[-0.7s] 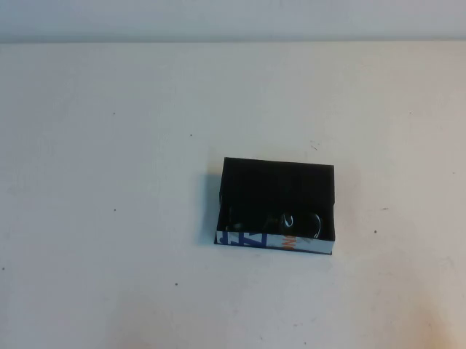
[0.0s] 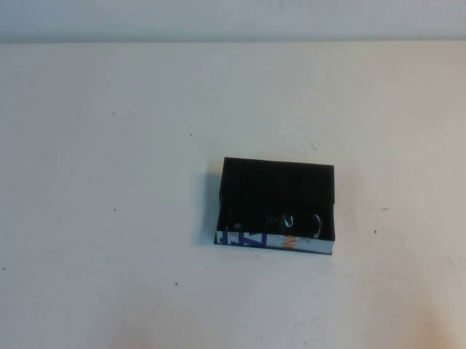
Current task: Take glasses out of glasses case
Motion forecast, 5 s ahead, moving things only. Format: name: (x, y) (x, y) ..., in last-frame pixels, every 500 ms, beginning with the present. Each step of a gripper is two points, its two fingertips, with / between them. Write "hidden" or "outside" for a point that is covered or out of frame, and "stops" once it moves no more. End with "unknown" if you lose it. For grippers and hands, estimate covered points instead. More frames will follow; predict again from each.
black-framed glasses: (275, 225) (275, 225) (275, 225) (275, 226) (276, 229) (276, 232) (277, 233) (277, 233) (277, 234) (279, 210) (317, 170)
robot's right gripper: outside outside outside outside outside (371, 195)/(371, 195) (327, 216)/(327, 216) (276, 219)/(280, 201) (274, 229)/(277, 214) (273, 231)/(274, 225) (292, 151)/(295, 149)

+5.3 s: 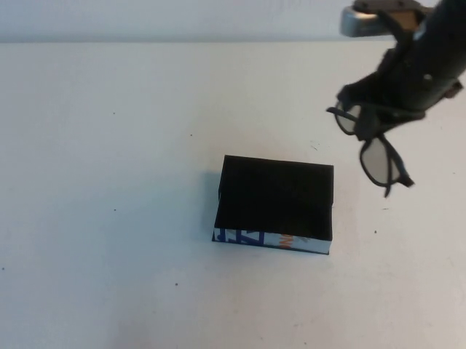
black-framed glasses: (371, 148) (419, 233) (399, 250) (392, 247) stops
robot's right gripper: (369, 144)/(373, 143) (416, 233)/(421, 233) (397, 243)/(406, 243) (419, 176)/(420, 176) outside outside outside outside outside stops

